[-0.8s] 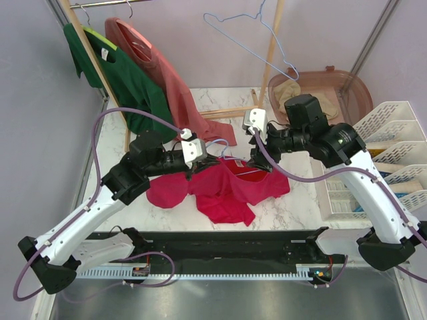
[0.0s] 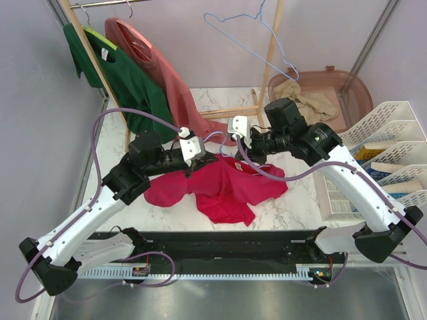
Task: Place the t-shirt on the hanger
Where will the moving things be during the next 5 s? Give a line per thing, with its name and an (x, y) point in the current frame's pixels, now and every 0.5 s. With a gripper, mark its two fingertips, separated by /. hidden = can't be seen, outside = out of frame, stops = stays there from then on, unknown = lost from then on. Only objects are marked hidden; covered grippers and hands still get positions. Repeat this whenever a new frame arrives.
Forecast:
red t-shirt: (219, 187) (221, 187) (225, 188) (226, 188) (222, 186) (216, 179) (227, 173) (242, 186) (239, 189) (251, 190) (253, 150)
light blue wire hanger: (224, 163) (227, 161) (230, 163) (231, 163) (231, 161) (231, 150) (231, 137) (242, 150) (243, 162) (251, 154) (264, 86)
robot's left gripper: (219, 158)/(219, 158) (191, 166)/(192, 167) (182, 165)/(186, 180) (165, 171)/(168, 182) (150, 175)/(150, 175) (133, 165)/(135, 168) (170, 130)/(177, 151) (234, 139)/(235, 143) (244, 153)/(244, 153) (250, 150)/(249, 154) (211, 100)/(219, 129)
robot's right gripper: (236, 157)/(236, 157) (242, 156)/(242, 156) (245, 158)/(245, 158) (246, 158)/(246, 158) (246, 156)/(246, 156) (247, 149)/(247, 149) (256, 138)/(256, 138) (262, 150)/(262, 150) (259, 174)/(266, 155) (262, 180)/(262, 180) (275, 99)/(275, 99)

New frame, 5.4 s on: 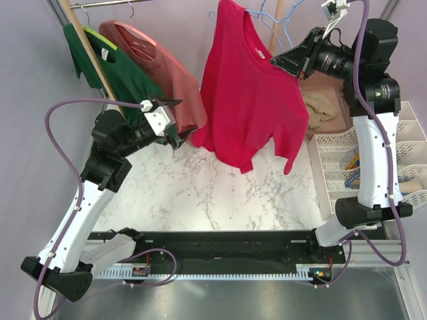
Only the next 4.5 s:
red t-shirt: (248, 97) (228, 94) (218, 93) (219, 88) (218, 88) (221, 89) (225, 90) stops
light blue wire hanger: (268, 32) (239, 31) (221, 30) (220, 24) (218, 23) (222, 28) (225, 33) stops
robot's left gripper: (184, 101)/(198, 125) (182, 112)/(197, 134) (178, 119)/(193, 140) (176, 121)/(192, 142) (173, 122)/(190, 142) (173, 125)/(189, 145) (173, 125)/(189, 145) (170, 129)/(188, 149) (160, 149)/(178, 163) (144, 160)/(166, 168)
robot's right gripper: (273, 59)/(273, 59) (236, 53)/(236, 53) (219, 51)/(219, 51) (219, 45)/(219, 45) (215, 46)/(215, 46) (207, 52)/(222, 44) (222, 48)/(243, 36) (225, 71)/(246, 57) (265, 104)/(288, 84) (272, 163)/(292, 148)

